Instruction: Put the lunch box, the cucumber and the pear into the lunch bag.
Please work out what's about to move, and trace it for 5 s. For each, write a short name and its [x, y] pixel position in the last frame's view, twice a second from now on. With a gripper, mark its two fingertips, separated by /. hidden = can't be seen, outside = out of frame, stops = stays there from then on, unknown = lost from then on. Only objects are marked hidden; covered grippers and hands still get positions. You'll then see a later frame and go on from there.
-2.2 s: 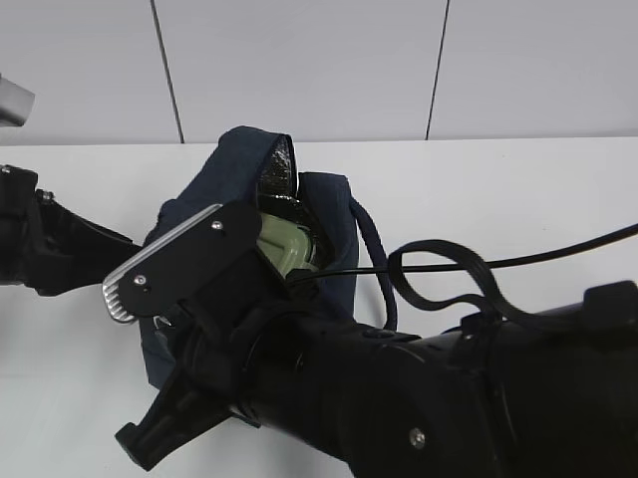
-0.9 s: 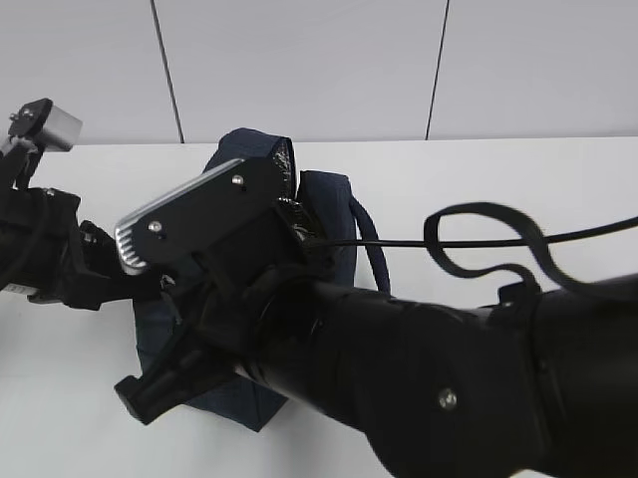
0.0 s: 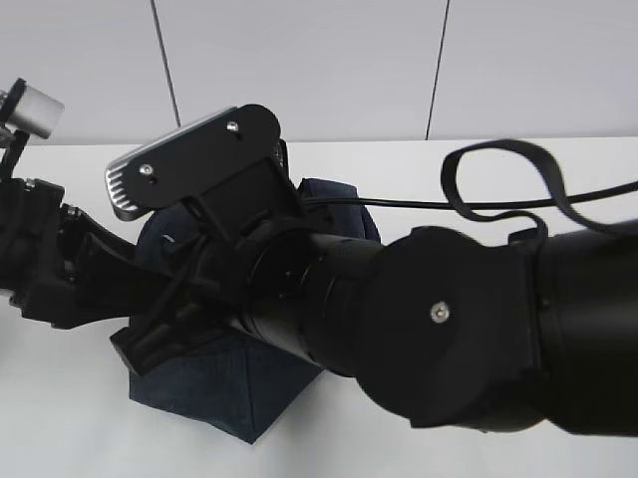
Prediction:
dark blue lunch bag: [245, 291] [244, 295] [241, 295] [242, 293] [240, 288] [243, 286] [244, 289] [242, 294] [241, 302] [240, 305] [239, 298]
robot's left gripper: [164, 283]/[176, 300] [149, 322]/[159, 342] [134, 343]/[147, 364] [148, 323]/[158, 335] [155, 327]/[156, 328] [156, 325]/[156, 326] [154, 329]/[155, 329] [150, 336]/[150, 336] [149, 333]/[150, 334] [149, 332]/[150, 333] [137, 215]/[158, 220]
robot's right gripper: [179, 257]/[179, 257] [172, 279]/[172, 279] [178, 264]/[178, 264] [181, 255]/[181, 255] [163, 227]/[163, 227] [250, 160]/[250, 160] [270, 115]/[270, 115] [318, 125]/[318, 125] [330, 181]/[330, 181] [327, 199]/[327, 199] [317, 145]/[317, 145]

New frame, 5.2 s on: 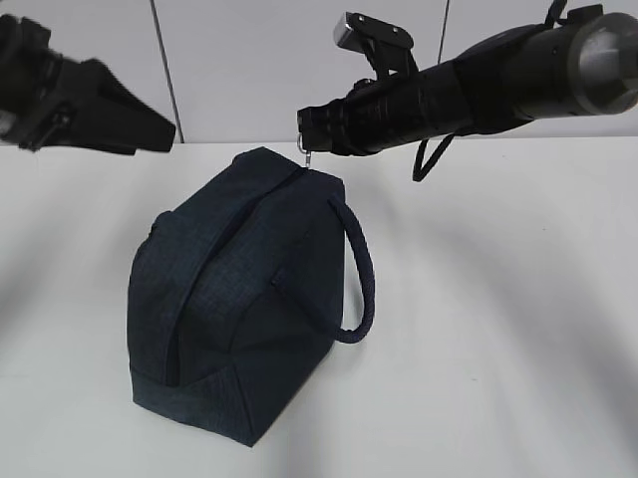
dark blue lunch bag: [239, 295] [239, 295] [239, 295] [240, 293] [242, 288] [227, 282] [218, 280] [206, 275] [201, 272] stops
robot's left gripper: [144, 147]/[167, 141] [227, 149]/[250, 143] [229, 177]/[251, 174] [251, 175]/[253, 175] [249, 167]/[251, 167] [244, 157]/[246, 157] [243, 151]/[245, 151] [251, 113]/[252, 113] [250, 118]/[261, 116] [229, 112]/[248, 110] [139, 120]/[162, 123]
robot's right gripper: [313, 140]/[313, 140] [309, 142]/[309, 142] [308, 141]/[308, 141] [309, 140]/[309, 140] [306, 178]/[306, 178] [307, 189]/[307, 189] [306, 199]/[306, 199] [322, 218]/[322, 218] [299, 184]/[322, 187] [294, 100]/[332, 100] [424, 168]/[467, 159]

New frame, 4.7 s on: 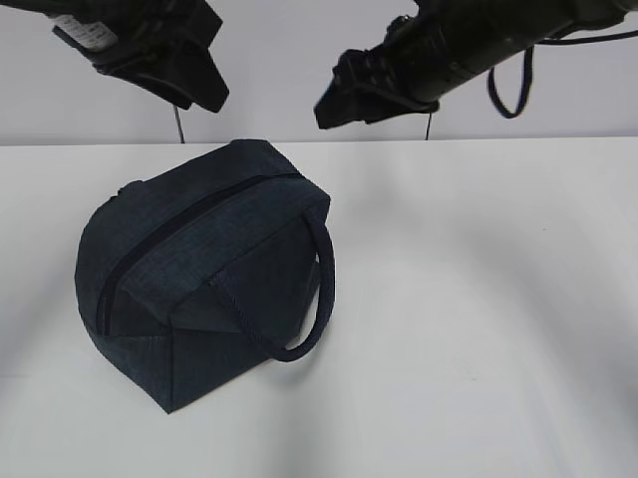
robot's left gripper: [194, 100]/[215, 101] [88, 163]/[112, 168] outside outside outside stops
robot's right gripper: [327, 118]/[366, 114] [493, 195]/[539, 185] outside outside outside stops

